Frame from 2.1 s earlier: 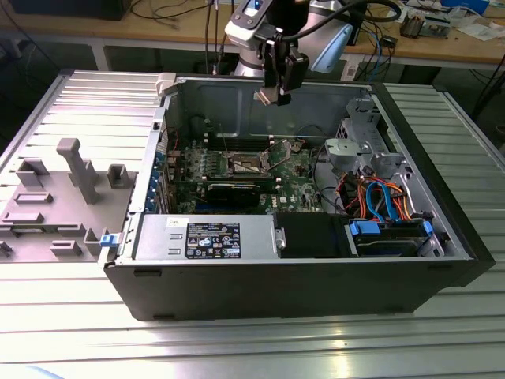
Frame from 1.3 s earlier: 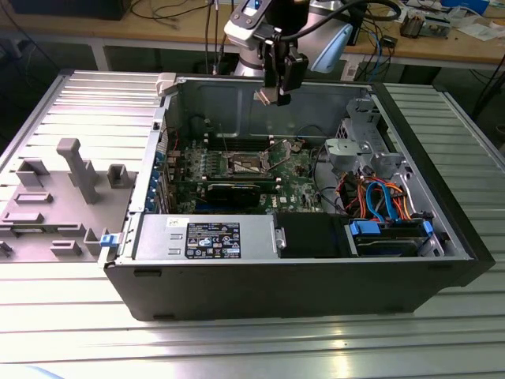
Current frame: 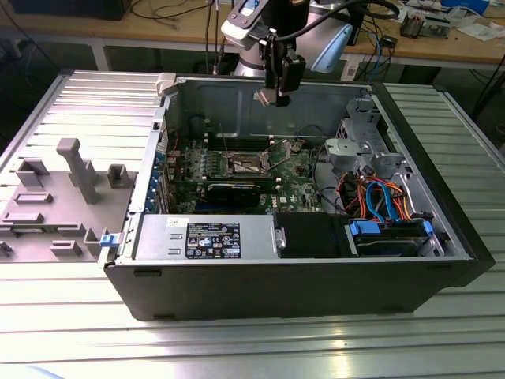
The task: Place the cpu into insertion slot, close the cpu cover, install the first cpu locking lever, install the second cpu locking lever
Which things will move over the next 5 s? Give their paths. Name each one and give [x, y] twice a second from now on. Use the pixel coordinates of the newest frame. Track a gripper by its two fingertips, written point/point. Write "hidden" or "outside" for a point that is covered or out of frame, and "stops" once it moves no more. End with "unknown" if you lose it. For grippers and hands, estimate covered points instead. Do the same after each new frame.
silver square CPU chip: [268, 96] [268, 97] [268, 97] [268, 98] [268, 99] [268, 101] [267, 103] [266, 105] [265, 109] [263, 114] [262, 119]
gripper: [281, 108]/[272, 93] [280, 111]/[273, 95] [280, 111]/[273, 96] [280, 111]/[273, 96] [280, 111]/[273, 96] [279, 113]/[273, 97] [279, 114]/[274, 99] [276, 117]/[272, 102] [269, 121]/[267, 106] [268, 127]/[266, 111] [267, 131]/[265, 116]

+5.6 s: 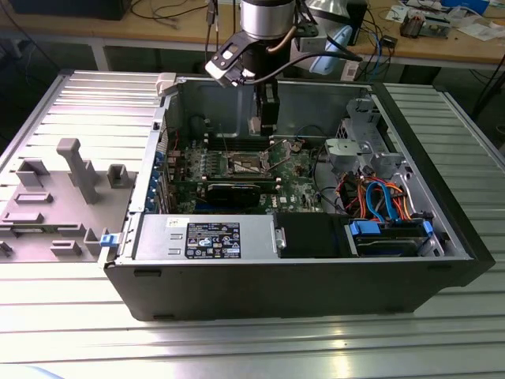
silver square CPU chip: [260, 126] [260, 127] [260, 128] [260, 128] [259, 128] [258, 131] [256, 137] [253, 141] [251, 144] [249, 148] [247, 151]
gripper: [266, 137]/[264, 122] [265, 140]/[263, 125] [265, 140]/[263, 124] [265, 140]/[263, 124] [265, 140]/[262, 125] [263, 143]/[261, 127] [262, 147]/[260, 132] [259, 152]/[257, 137] [256, 156]/[254, 141] [254, 158]/[253, 143] [251, 162]/[250, 147]

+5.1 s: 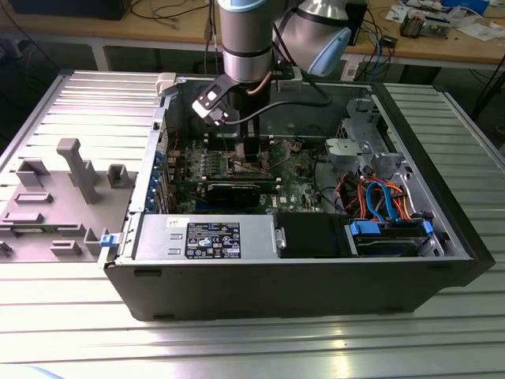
gripper: [251, 163]/[250, 148] [250, 165]/[249, 150] [250, 167]/[249, 152] [250, 169]/[249, 154] [250, 170]/[249, 155] [249, 172]/[249, 157] [249, 173]/[249, 158] stops

